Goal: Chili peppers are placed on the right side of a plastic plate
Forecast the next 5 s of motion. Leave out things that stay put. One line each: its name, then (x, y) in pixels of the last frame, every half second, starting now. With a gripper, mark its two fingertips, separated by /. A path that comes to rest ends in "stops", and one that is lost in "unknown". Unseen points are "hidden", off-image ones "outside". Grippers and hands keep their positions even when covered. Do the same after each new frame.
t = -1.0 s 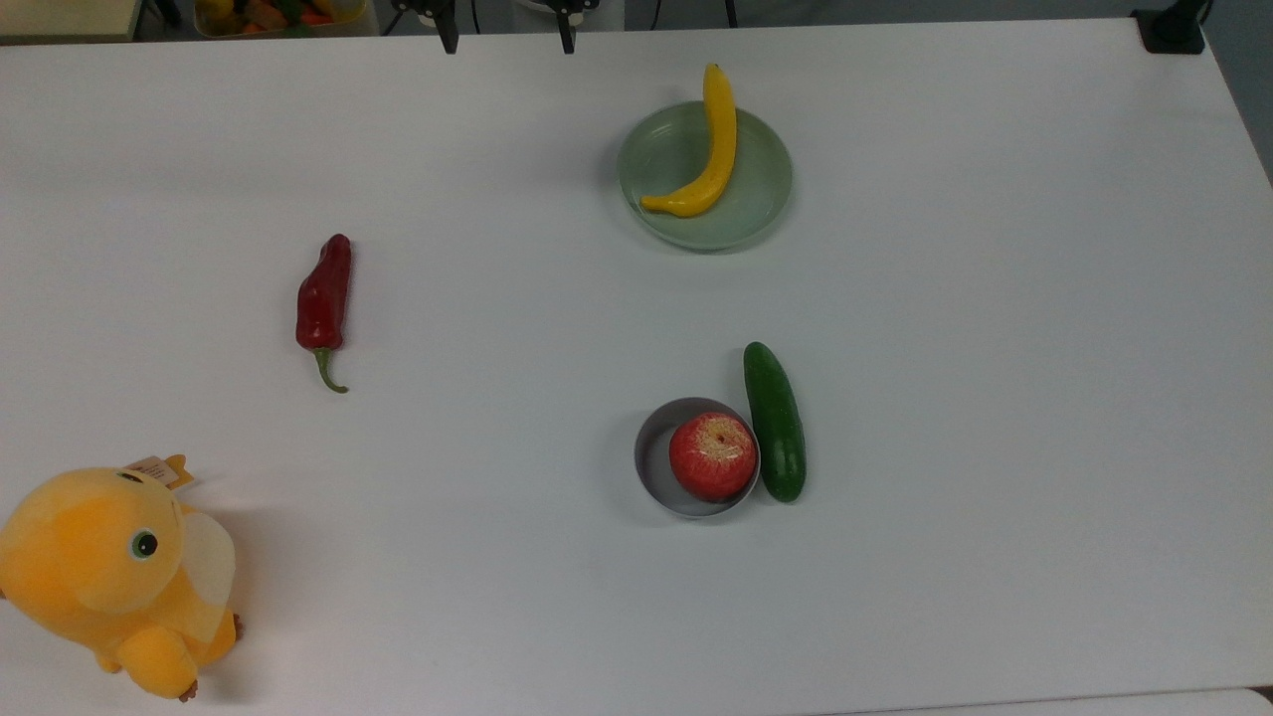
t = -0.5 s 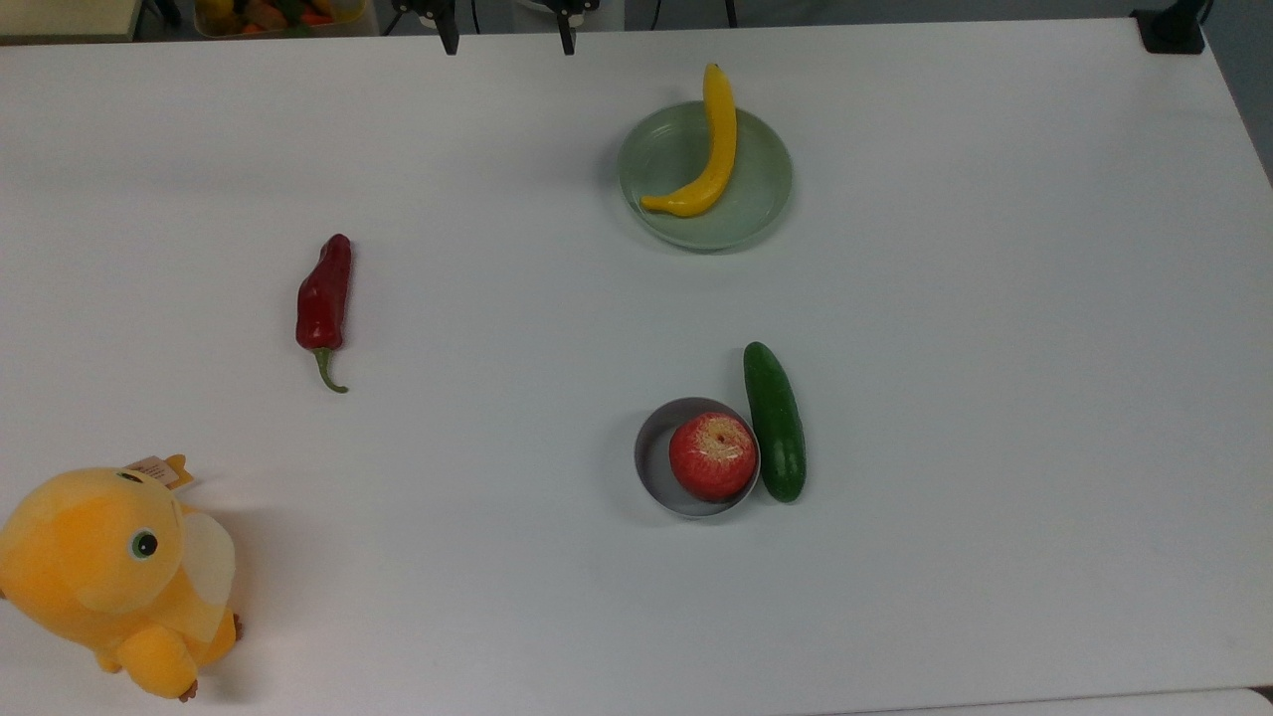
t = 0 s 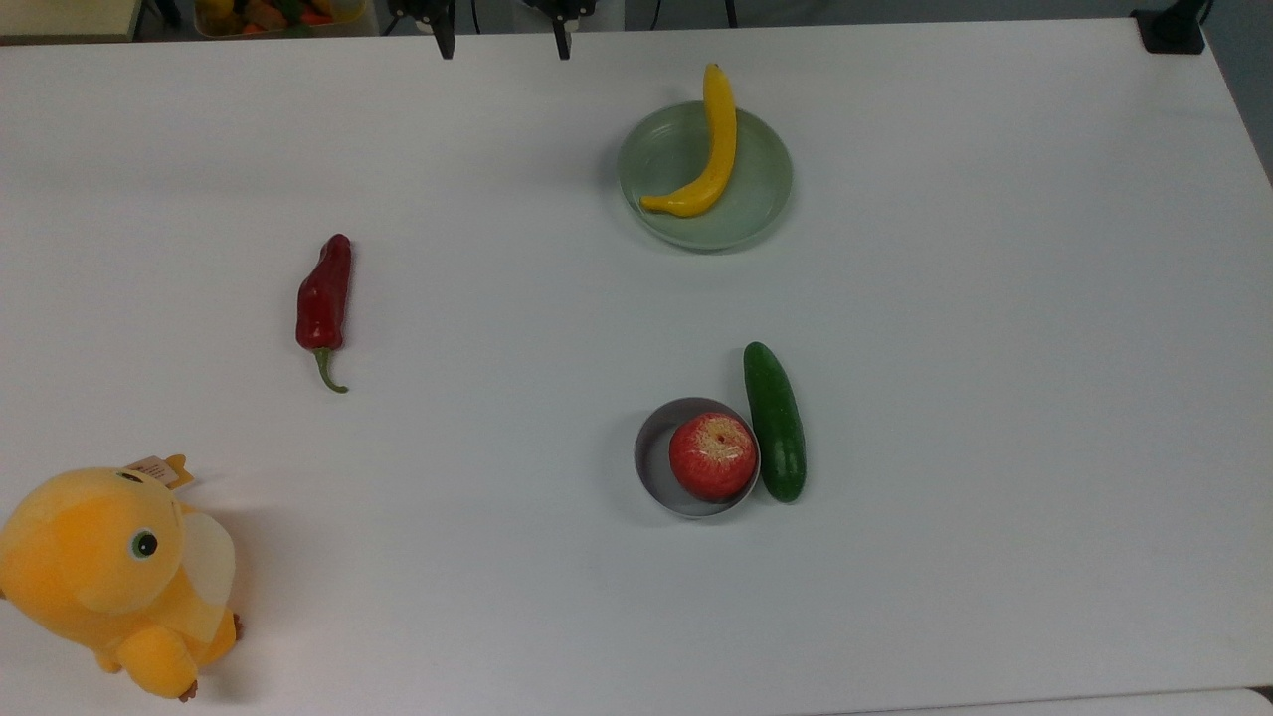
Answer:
red chili pepper: (324, 306) (324, 306) (324, 306) (324, 306) (324, 306) (324, 306) (320, 306) (310, 267) (380, 139) (512, 78) (597, 135)
black two-finger gripper: (448, 60)/(565, 60) (389, 131)/(502, 130) (326, 201)/(432, 205) (301, 265)/(400, 274) (286, 295)/(382, 301) (284, 304)/(370, 310) (292, 303)/(352, 310) (288, 262)/(338, 273) (352, 127)/(409, 142) (484, 70)/(535, 74) (573, 130)/(618, 132)

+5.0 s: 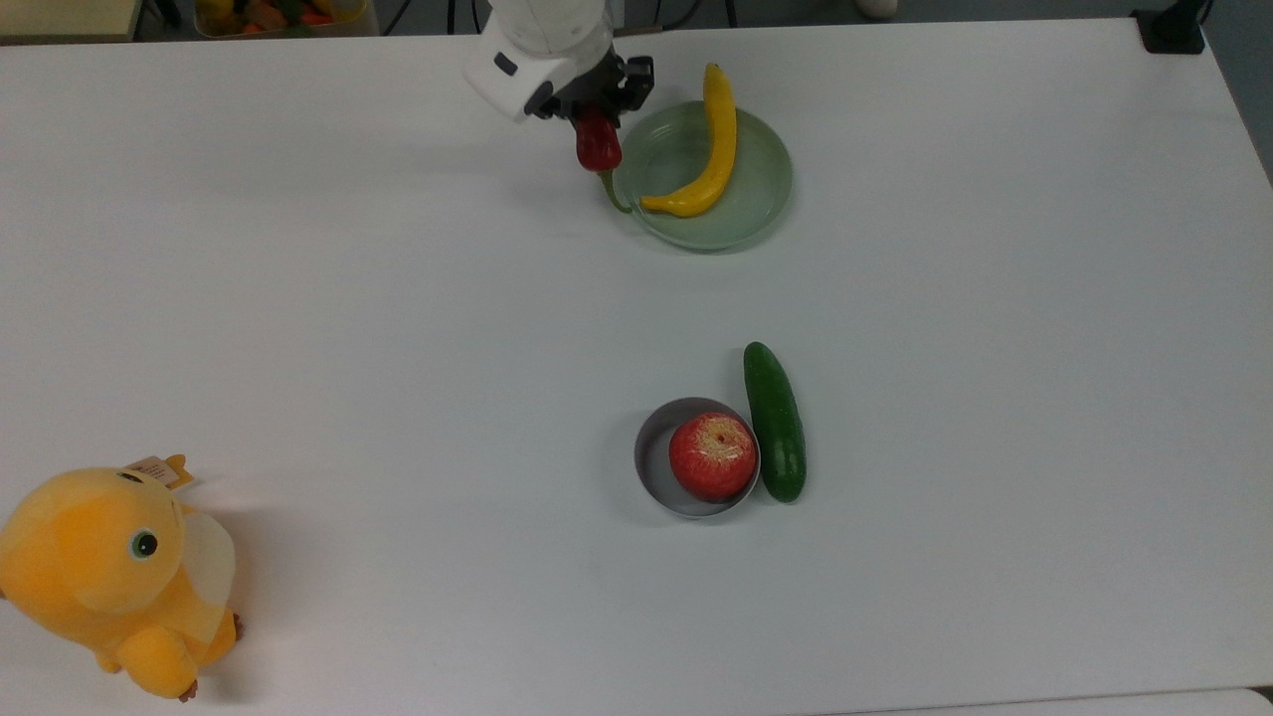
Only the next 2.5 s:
red chili pepper: (597, 131) (597, 176) (605, 189) stops
black two-finger gripper: (573, 125)/(619, 127) (573, 172)/(617, 175) (573, 183)/(626, 181) (558, 170)/(641, 167) (540, 95)/(646, 94) (473, 70)/(589, 72)

